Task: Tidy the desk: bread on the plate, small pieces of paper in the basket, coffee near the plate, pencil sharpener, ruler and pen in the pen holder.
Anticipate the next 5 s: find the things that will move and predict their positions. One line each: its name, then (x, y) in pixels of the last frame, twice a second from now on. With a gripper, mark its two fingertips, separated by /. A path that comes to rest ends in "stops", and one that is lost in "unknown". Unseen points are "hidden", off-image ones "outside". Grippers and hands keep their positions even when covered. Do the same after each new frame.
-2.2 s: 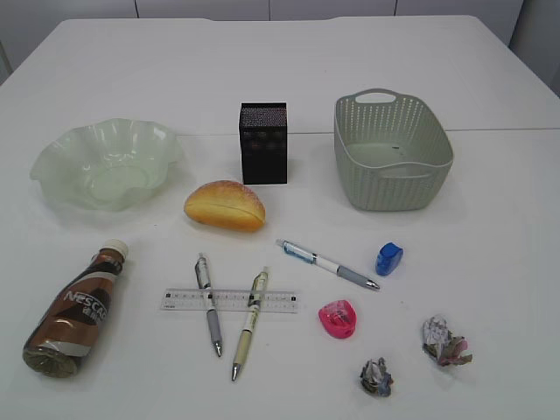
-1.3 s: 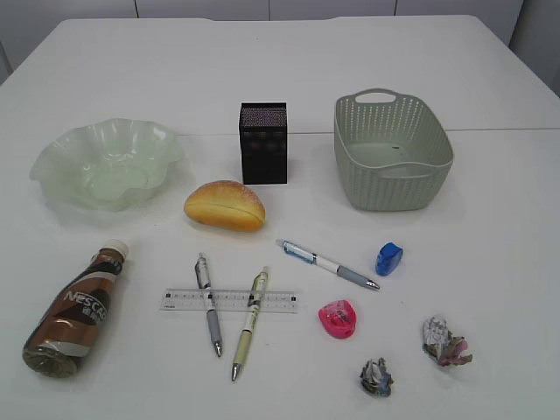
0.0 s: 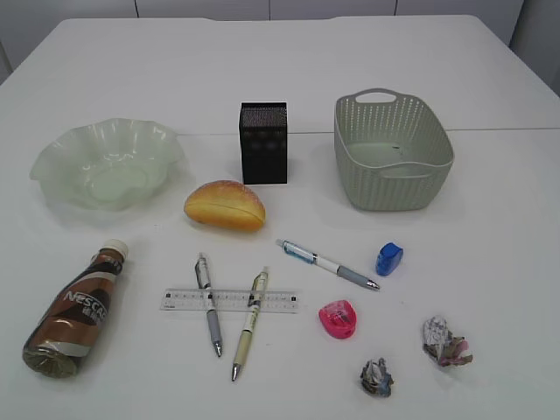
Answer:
robot's left gripper: outside outside outside (57, 49)/(89, 53) (164, 139)/(184, 160) (215, 157)/(234, 184) (218, 164)/(236, 192) (220, 166)/(238, 194) (229, 175)/(248, 201) (231, 188)/(251, 213) (217, 200)/(232, 226)

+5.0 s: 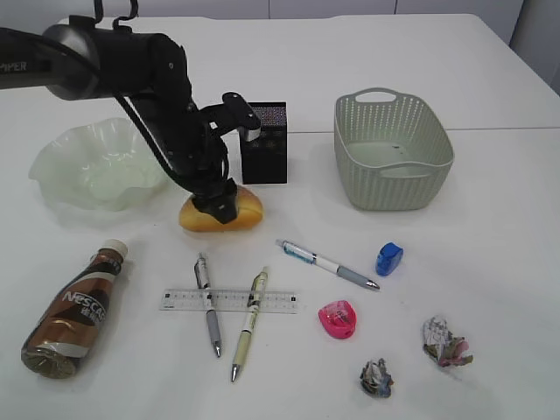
bread roll: (220, 208) (220, 208) (218, 209) (214, 201) (211, 193) (186, 162) (125, 132) (106, 137) (118, 165) (120, 160) (124, 159)
robot's left gripper: (218, 199)/(234, 225) (214, 202)/(227, 225) (217, 212)/(221, 217) (204, 216)/(210, 220) (205, 195)/(212, 198) (198, 158)/(206, 159) (111, 125)/(120, 126) (99, 132)/(108, 132) (88, 146)/(131, 148) (80, 135)/(122, 137) (49, 66)/(96, 67)

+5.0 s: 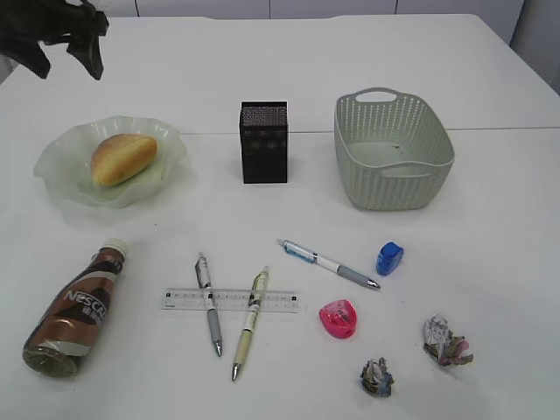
pink and white crumpled paper: (445, 342) (445, 342) (445, 342) (445, 342) (445, 342) (445, 342) (445, 342) (445, 342) (445, 343) (443, 314) (439, 246)
robot's left gripper: (53, 70)/(99, 71) outside/(12, 79) outside stops
robot's right gripper: outside outside outside (466, 303)/(522, 313) (435, 346)/(488, 356) (431, 358)/(481, 366) (427, 348)/(475, 355) (428, 353)/(476, 359) (432, 354)/(472, 359) (451, 356)/(451, 356) (454, 310)/(454, 310)

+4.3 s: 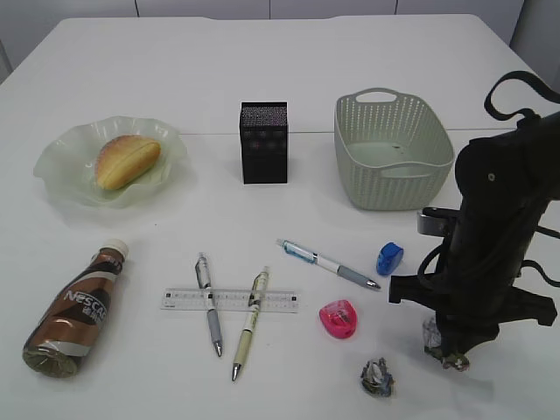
pink and white crumpled paper: (444, 344) (440, 276) (436, 208) (427, 160) (411, 137) (395, 114) hidden hidden hidden hidden hidden
robot's right gripper: (447, 355)/(455, 356) (453, 342)/(454, 342) (458, 261)/(458, 261) (414, 109)/(414, 109) (393, 93)/(393, 93) (395, 106)/(401, 106) (381, 116)/(411, 115) (370, 108)/(401, 109) (358, 114)/(388, 118) (371, 210)/(410, 207) (388, 308)/(428, 297)

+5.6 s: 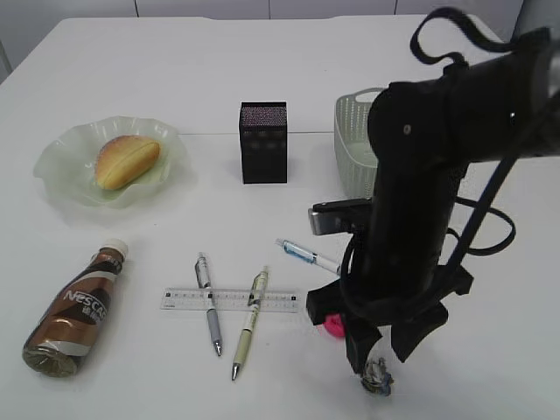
small grey crumpled paper: (376, 377) (377, 377) (378, 376) (366, 329) (337, 220) (360, 185) (383, 150) (380, 155) (376, 159) stops
robot's left gripper: outside outside outside outside outside outside outside outside outside outside (11, 265)/(66, 271)
robot's right gripper: (357, 368)/(396, 357) (354, 397)/(390, 385) (361, 387)/(381, 379) (371, 382)/(372, 381) (331, 221)/(332, 221) (384, 66)/(385, 66) (400, 131)/(402, 131) (375, 136)/(405, 133) (372, 72)/(406, 71) (435, 93)/(478, 92) (511, 81)/outside

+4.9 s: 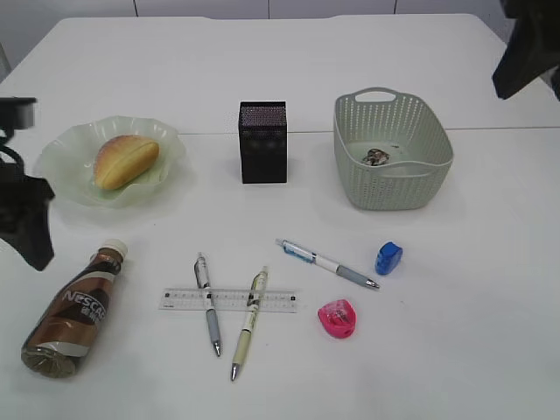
brown Nescafe coffee bottle: (74, 313) (74, 313) (74, 313) (71, 315) (60, 300) (37, 261) (14, 222) (44, 161) (61, 182) (59, 204) (77, 209)
robot's left gripper: outside/(34, 263) (56, 277)/(105, 288) (81, 278)/(127, 288) (77, 290)/(121, 302) (79, 300)/(100, 306) (60, 255)/(84, 260) (11, 189)/(36, 194) (42, 139)/(66, 142) (53, 144)/(76, 145) (43, 193)/(66, 191) (73, 192)/(94, 192)
robot's right gripper: (500, 87)/(550, 88) (512, 82)/outside (512, 82)/outside (518, 82)/outside (522, 82)/outside (522, 82)/outside (522, 82)/outside (534, 80)/outside (542, 79)/outside (544, 79)/outside (546, 78)/outside

